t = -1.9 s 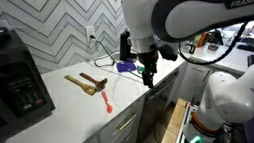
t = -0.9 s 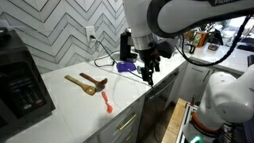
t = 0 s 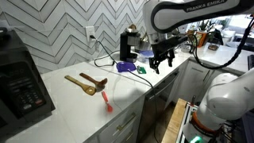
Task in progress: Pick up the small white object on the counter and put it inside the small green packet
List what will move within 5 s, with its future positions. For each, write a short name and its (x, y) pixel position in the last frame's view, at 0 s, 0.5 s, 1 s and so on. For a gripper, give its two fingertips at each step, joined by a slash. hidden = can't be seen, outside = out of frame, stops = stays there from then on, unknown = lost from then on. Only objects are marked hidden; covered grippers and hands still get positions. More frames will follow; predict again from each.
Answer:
small white object: (154, 70) (154, 70) (154, 70) (154, 70) (154, 70) (154, 70) (154, 70) (154, 70) (154, 70) (153, 69) (150, 68)
gripper: (170, 67)/(158, 73) (170, 66)/(158, 73) (163, 64)/(152, 69) (161, 64)/(151, 66) (162, 65)/(152, 66) (163, 65)/(153, 66) (163, 68)/(153, 68) (159, 69)/(153, 68) (156, 69)/(153, 69) (154, 69)/(154, 68) (151, 64)/(151, 64)

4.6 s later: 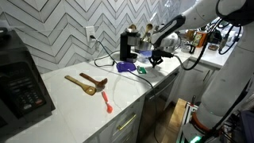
small white object: (153, 69) (149, 68) (145, 67) (140, 67) (140, 67) (139, 67) (140, 68) (140, 70) stops
gripper: (154, 68)/(153, 68) (150, 63)/(149, 63) (143, 62)/(143, 62) (141, 64)/(140, 64) (140, 64)/(140, 64) (139, 64)/(139, 64) (139, 65)/(139, 65) (139, 67)/(139, 67) (139, 67)/(139, 67) (138, 67)/(138, 67) (139, 66)/(136, 68)

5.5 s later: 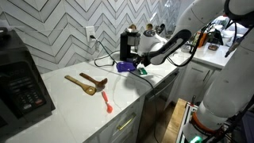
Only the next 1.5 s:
gripper: (141, 64)/(136, 67) (145, 62)/(137, 65) (149, 64)/(141, 65) (153, 58)/(145, 59)

